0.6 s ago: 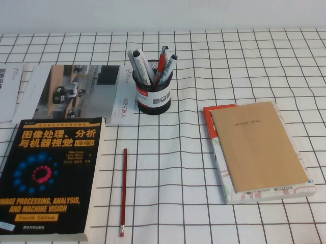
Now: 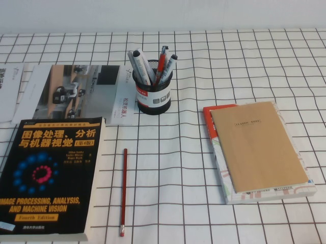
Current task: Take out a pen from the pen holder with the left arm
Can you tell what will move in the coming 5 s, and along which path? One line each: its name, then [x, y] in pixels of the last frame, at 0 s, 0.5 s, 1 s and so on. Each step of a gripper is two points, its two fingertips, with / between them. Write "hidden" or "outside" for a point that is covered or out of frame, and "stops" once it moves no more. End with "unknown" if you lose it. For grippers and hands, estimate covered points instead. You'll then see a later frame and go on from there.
black robot gripper: outside outside outside [58, 75]/[69, 77] [81, 65]/[104, 67] [110, 58]/[139, 61] [128, 59]/[156, 61] [130, 55]/[156, 58] [135, 54]/[153, 55] [135, 53]/[152, 54] [132, 50]/[155, 51]

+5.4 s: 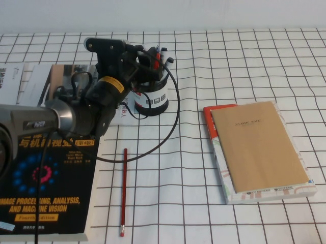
white marker with black cap: [146, 76] [146, 75] [144, 42] [96, 105] [100, 167] [115, 182] [118, 180] stops
red pencil: [124, 192] [124, 192] [124, 192] [124, 192] [124, 192] [126, 192] [131, 193] stops
black robot gripper: [132, 47]/[154, 48] [140, 48]/[149, 49] [143, 6]/[155, 8] [90, 61]/[101, 63] [94, 126]/[104, 128] [108, 149]/[120, 150] [103, 142]/[119, 143] [34, 103]/[74, 98] outside outside outside

